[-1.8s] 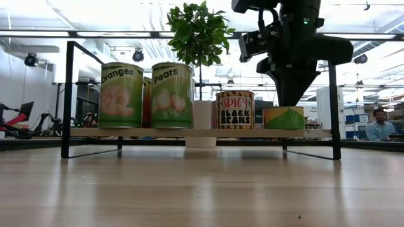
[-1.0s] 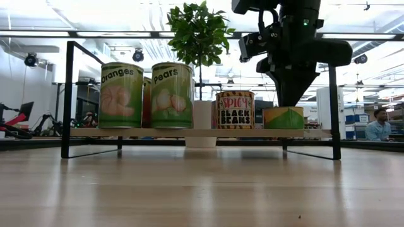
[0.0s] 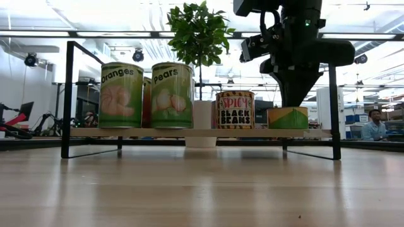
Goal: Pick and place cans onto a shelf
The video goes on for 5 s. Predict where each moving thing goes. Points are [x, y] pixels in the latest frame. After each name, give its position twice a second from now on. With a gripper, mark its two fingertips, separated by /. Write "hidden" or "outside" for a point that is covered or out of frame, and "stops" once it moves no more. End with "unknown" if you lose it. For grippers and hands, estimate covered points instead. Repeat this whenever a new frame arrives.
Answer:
robot's right gripper: [291, 115]/[290, 115] [283, 94]/[282, 94] [258, 70]/[258, 70] [264, 88]/[263, 88] [262, 101]/[261, 101] [255, 102]/[255, 102] [247, 80]/[247, 80] [222, 77]/[222, 77] [219, 91]/[219, 91] [219, 96]/[219, 96] [223, 102]/[222, 102]

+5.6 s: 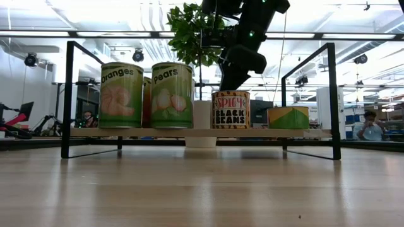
robot's left gripper: outside outside outside outside outside outside outside outside [112, 2]/[112, 2] [96, 11]/[96, 11] [94, 23]/[94, 23]
robot's right gripper: [221, 100]/[221, 100] [218, 76]/[218, 76] [219, 71]/[219, 71] [225, 89]/[225, 89] [226, 61]/[226, 61] [240, 3]/[240, 4] [288, 4]/[288, 4] [304, 1]/[304, 2] outside [327, 3]/[326, 3] [327, 19]/[326, 20]

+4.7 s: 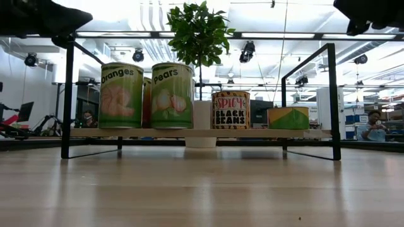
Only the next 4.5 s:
robot's left gripper: [92, 15]/[92, 15] [97, 37]/[97, 37] [99, 47]/[99, 47] stops
robot's right gripper: [328, 8]/[328, 9] [326, 41]/[325, 41] [326, 55]/[325, 56] stops

